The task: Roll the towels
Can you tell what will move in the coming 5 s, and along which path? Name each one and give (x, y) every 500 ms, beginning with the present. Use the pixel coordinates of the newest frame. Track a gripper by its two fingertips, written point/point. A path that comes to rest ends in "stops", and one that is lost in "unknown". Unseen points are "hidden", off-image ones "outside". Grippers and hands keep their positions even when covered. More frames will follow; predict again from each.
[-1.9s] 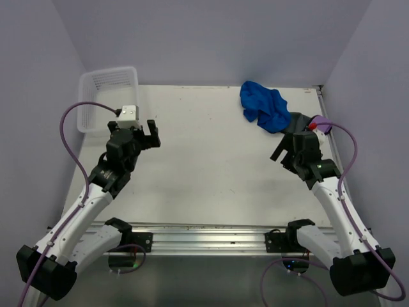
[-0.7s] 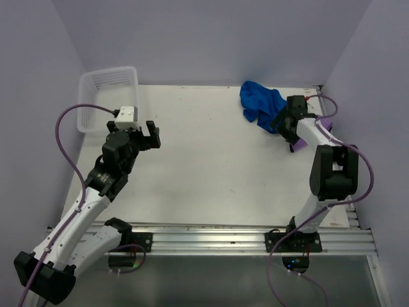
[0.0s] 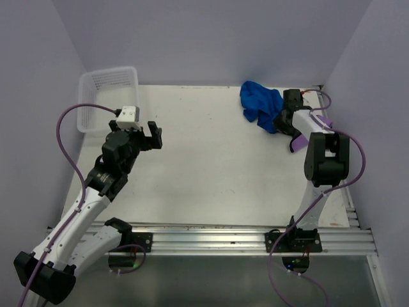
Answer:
blue towel: (264, 107) (263, 107) (238, 115) (225, 149) (224, 155) (235, 158) (239, 160) (240, 161) (233, 162) (219, 161) (215, 166)
robot's left gripper: (136, 128)/(160, 129) (135, 128)/(159, 129) (129, 127)/(154, 127) (156, 142)/(174, 146) (174, 163)/(187, 167) (188, 153)/(205, 155) (195, 144)/(211, 145) (200, 156)/(210, 156) (207, 151)/(207, 151) (173, 126)/(173, 126) (172, 158)/(173, 158)
robot's right gripper: (276, 128)/(276, 129) (274, 117)/(274, 117) (234, 87)/(234, 87) (227, 167)/(227, 167) (227, 174)/(227, 174) (283, 179)/(283, 179) (294, 184)/(294, 184) (288, 182)/(288, 182) (286, 183)/(286, 183) (278, 159)/(278, 159) (278, 164)/(278, 164)

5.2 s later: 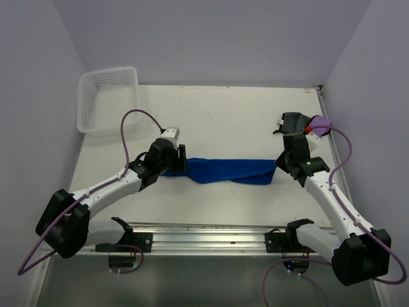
blue towel: (219, 171) (219, 170) (219, 170) (219, 170) (219, 169) (218, 169) (216, 165) (212, 153) (204, 132) (202, 134) (202, 168)
robot's left gripper: (174, 161)/(187, 163) (167, 162)/(182, 162) (155, 173)/(168, 171) (159, 171)/(169, 171) (165, 170)/(166, 169) (165, 166)/(165, 166) (162, 159)/(162, 159) (148, 128)/(148, 128) (129, 78)/(129, 78) (130, 147)/(130, 147) (138, 166)/(138, 166)
robot's right gripper: (281, 162)/(281, 162) (281, 161)/(281, 161) (280, 158)/(280, 158) (281, 158)/(281, 158) (280, 159)/(280, 159) (280, 159)/(280, 159) (281, 157)/(281, 157) (284, 129)/(284, 129) (277, 84)/(277, 84) (272, 149)/(272, 149) (270, 163)/(282, 172)

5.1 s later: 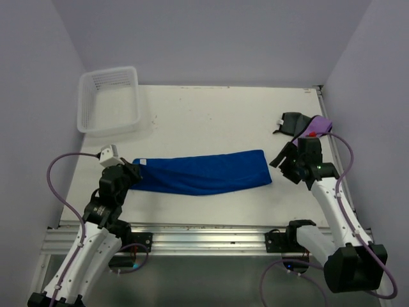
blue towel: (203, 173) (203, 173) (203, 173) (203, 173) (202, 171) (201, 168) stops
robot's left gripper: (138, 166)/(138, 166) (138, 166)/(138, 166) (139, 166)/(139, 166) (138, 166)/(138, 166) (134, 169)/(134, 169) (132, 163)/(132, 163) (130, 158)/(130, 158) (123, 155)/(142, 148) (129, 166)/(147, 157) (130, 161)/(148, 152) (132, 162)/(149, 153)
robot's right gripper: (271, 164)/(284, 173) (269, 180)/(277, 186) (267, 180)/(272, 184) (270, 179)/(270, 179) (269, 149)/(269, 149) (263, 142)/(263, 142) (257, 136)/(267, 143) (265, 145)/(276, 152) (263, 156)/(275, 162) (260, 166)/(269, 171) (266, 171)/(266, 171)

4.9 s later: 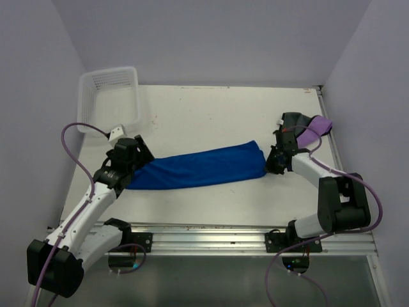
blue towel: (199, 168) (210, 169) (219, 169) stops
robot's left gripper: (131, 161)/(149, 153) (138, 167)/(155, 159) (146, 180)/(157, 175) (150, 179)/(152, 179) (148, 179)/(148, 179) (146, 181)/(146, 181) (146, 186)/(146, 186) (138, 186)/(149, 180) (130, 151)/(152, 144) (132, 144)/(155, 139) (132, 139)/(155, 136)
robot's right gripper: (265, 170)/(265, 170) (285, 173)/(285, 173) (286, 172)/(286, 172) (286, 173)/(286, 173) (287, 173)/(287, 173) (287, 173)/(287, 173) (287, 173)/(287, 173) (286, 173)/(286, 173) (284, 171)/(287, 173) (287, 156)/(299, 163) (281, 160)/(291, 165)

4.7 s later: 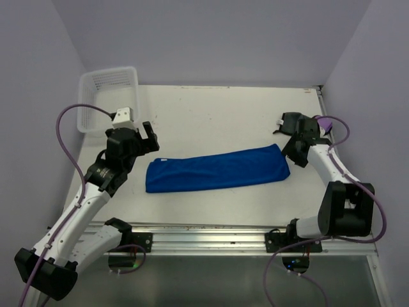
blue towel: (218, 170) (218, 170) (219, 170) (221, 169) (211, 171) (199, 172) (194, 173) (187, 173) (185, 174) (184, 175) (182, 176)
robot's left gripper: (132, 140)/(155, 136) (132, 138)/(155, 136) (132, 138)/(155, 135) (128, 136)/(153, 134) (125, 136)/(149, 134) (119, 138)/(143, 135) (117, 138)/(142, 134) (116, 138)/(142, 134) (113, 142)/(139, 137) (96, 150)/(120, 137) (95, 150)/(119, 137)
robot's right gripper: (285, 156)/(295, 162) (281, 160)/(291, 165) (284, 162)/(286, 163) (288, 157)/(289, 158) (256, 147)/(257, 147) (206, 149)/(207, 149) (185, 155)/(185, 155) (169, 157)/(170, 157) (163, 165)/(164, 165) (160, 177)/(160, 177) (147, 179)/(159, 180)

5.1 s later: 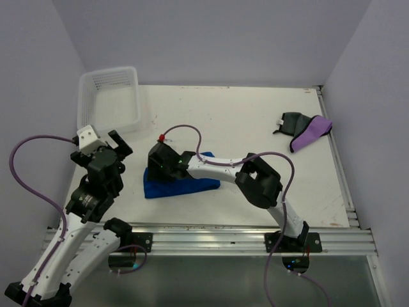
blue towel: (181, 176) (181, 176) (181, 176) (181, 176) (181, 176) (181, 176) (183, 176) (193, 177) (197, 177) stops
robot's left gripper: (95, 150)/(119, 137) (93, 150)/(117, 137) (94, 149)/(118, 137) (92, 150)/(116, 137) (98, 146)/(122, 135) (112, 142)/(137, 136) (117, 141)/(142, 136) (160, 147)/(178, 146) (209, 171)/(212, 171) (222, 184)/(222, 184) (226, 183)/(226, 183)
robot's right gripper: (147, 179)/(160, 180) (151, 176)/(162, 177) (148, 191)/(158, 190) (149, 191)/(160, 191) (202, 153)/(211, 157) (212, 165)/(221, 168) (216, 174)/(217, 174) (228, 173)/(228, 173) (232, 179)/(232, 179) stops

